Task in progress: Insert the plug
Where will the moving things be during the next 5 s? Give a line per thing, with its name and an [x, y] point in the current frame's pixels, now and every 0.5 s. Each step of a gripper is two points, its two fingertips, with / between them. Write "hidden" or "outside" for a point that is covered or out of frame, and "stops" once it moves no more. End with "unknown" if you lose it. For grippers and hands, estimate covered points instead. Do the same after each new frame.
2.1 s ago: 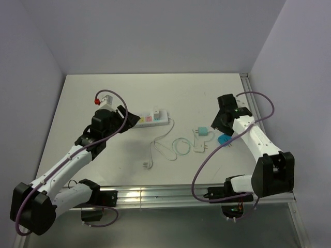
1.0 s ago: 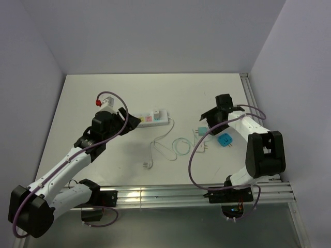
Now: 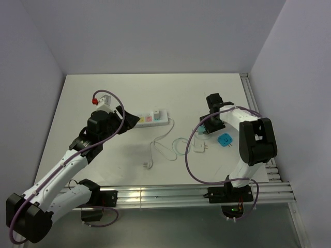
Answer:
teal charger plug: [202, 130] [202, 130] [202, 129] [200, 129] [186, 123] [172, 117] [163, 117] [161, 117] [160, 118] [158, 119] [148, 116]
robot's left gripper: [129, 122]/[138, 118] [130, 121]/[139, 117] [131, 122]/[140, 118] [132, 120]/[141, 117] [138, 120]/[145, 118] [151, 119]/[157, 119] [155, 122]/[162, 122] [155, 121]/[161, 121] [156, 121]/[161, 121] [155, 123]/[158, 123] [147, 121]/[150, 121]
robot's right gripper: [202, 126]/[205, 133] [199, 125]/[205, 135] [200, 125]/[205, 132] [199, 125]/[204, 132] [197, 121]/[202, 127] [174, 107]/[179, 113] [162, 110]/[167, 117] [159, 112]/[164, 119] [158, 113]/[163, 120] [155, 115]/[162, 121] [163, 115]/[173, 118]

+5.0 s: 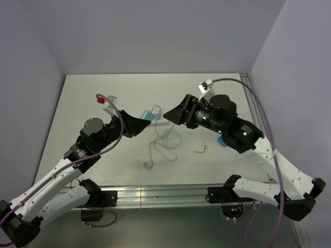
teal charger plug: [148, 116] [150, 121] [150, 137] [151, 140] [152, 142] [152, 144] [151, 144] [151, 144] [148, 143] [147, 131] [145, 114]
robot's left gripper: [147, 121]/[150, 121] [148, 124]/[151, 125] [148, 141]/[149, 143] [149, 144]/[151, 147] [150, 145]/[151, 147] [150, 146]/[151, 149] [149, 146]/[151, 148] [149, 146]/[150, 149] [144, 142]/[148, 145] [110, 126]/[125, 126] [105, 128]/[119, 118]
robot's right gripper: [163, 115]/[173, 118] [166, 122]/[177, 118] [164, 133]/[167, 123] [159, 137]/[159, 131] [154, 142]/[154, 138] [153, 144]/[153, 141] [153, 145]/[152, 141] [152, 145]/[152, 142] [149, 143]/[149, 141] [147, 130]/[150, 129] [146, 109]/[151, 107]

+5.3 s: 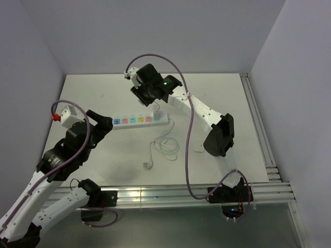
white power strip with coloured sockets: [141, 120] [141, 120] [141, 120] [141, 120] [141, 120] [141, 120] [141, 120] [140, 123] [139, 133] stops
small white charger block: [156, 113] hidden hidden hidden hidden hidden hidden hidden [157, 128] [157, 130] [155, 131]
robot's left gripper: [97, 130]/[110, 118] [99, 129]/[111, 120] [102, 130]/[113, 122] [103, 130]/[113, 122] [104, 129]/[114, 122] [103, 129]/[113, 122] [103, 129]/[113, 122] [103, 129]/[113, 122] [100, 128]/[110, 122] stops
robot's right gripper: [142, 102]/[146, 98] [142, 114]/[143, 109] [145, 116]/[145, 111] [147, 117]/[147, 112] [149, 117]/[149, 112] [149, 118]/[149, 113] [149, 118]/[148, 113] [150, 122]/[149, 117] [149, 131]/[148, 126] [148, 135]/[148, 129] [146, 136]/[147, 131]

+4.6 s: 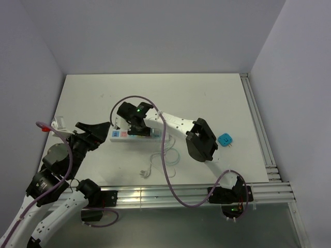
white power strip with coloured sockets: [139, 134] [137, 134] [136, 134] [134, 133] [132, 132] [130, 130] [138, 135] [147, 134] stops
small white charger block: [157, 131] [154, 132] [151, 133] [148, 134] [146, 136] [144, 137] [151, 143] [158, 140] stops
robot's left gripper: [99, 129]/[109, 122] [99, 128]/[109, 122] [99, 129]/[109, 122] [100, 128]/[109, 122] [100, 128]/[109, 122] [101, 128]/[110, 122] [101, 128]/[110, 122] [101, 128]/[111, 122] [106, 129]/[116, 122] stops
robot's right gripper: [148, 135]/[148, 130] [146, 136]/[147, 131] [143, 137]/[144, 133] [137, 138]/[139, 133] [131, 137]/[133, 133] [131, 134]/[134, 131] [133, 140]/[140, 132] [146, 143]/[155, 133] [148, 136]/[160, 125] [144, 130]/[157, 121] [149, 133]/[160, 126]

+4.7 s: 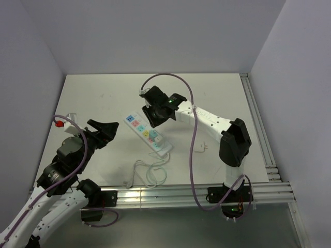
white power strip with coloured sockets: [148, 134] [148, 134] [148, 134] [148, 134] [147, 134] [146, 134] [144, 132] [141, 131] [139, 130] [144, 132] [149, 134]
small white charger block: [159, 140] [159, 140] [159, 140] [159, 140] [159, 139] [158, 139] [155, 137] [152, 136] [150, 135] [155, 138] [160, 140]
robot's right gripper: [152, 126]/[156, 123] [150, 133]/[159, 128] [150, 136]/[158, 131] [151, 136]/[157, 133] [150, 136]/[154, 133] [148, 136]/[153, 132] [145, 136]/[148, 132] [141, 135]/[145, 132] [141, 133]/[145, 130] [149, 137]/[153, 134] [149, 138]/[154, 134]

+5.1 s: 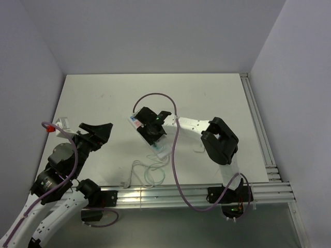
white square adapter plug: [200, 147] [200, 147] [200, 147] [200, 147] [200, 147] [200, 147] [200, 147] [197, 146] [195, 144] [190, 139] [184, 133]
robot's left gripper: [101, 130]/[111, 123] [102, 130]/[111, 123] [106, 128]/[118, 122] [110, 127]/[123, 122] [115, 126]/[128, 122] [123, 129]/[136, 126] [124, 130]/[137, 128] [124, 130]/[136, 128] [123, 130]/[135, 128] [123, 130]/[135, 128] [127, 128]/[137, 127]
robot's right gripper: [150, 142]/[157, 136] [141, 136]/[154, 125] [155, 115]/[172, 109] [173, 124]/[190, 121] [187, 136]/[204, 136] [187, 145]/[204, 144] [189, 143]/[205, 142] [190, 143]/[202, 143] [188, 142]/[198, 141] [185, 137]/[196, 137] [177, 128]/[188, 128]

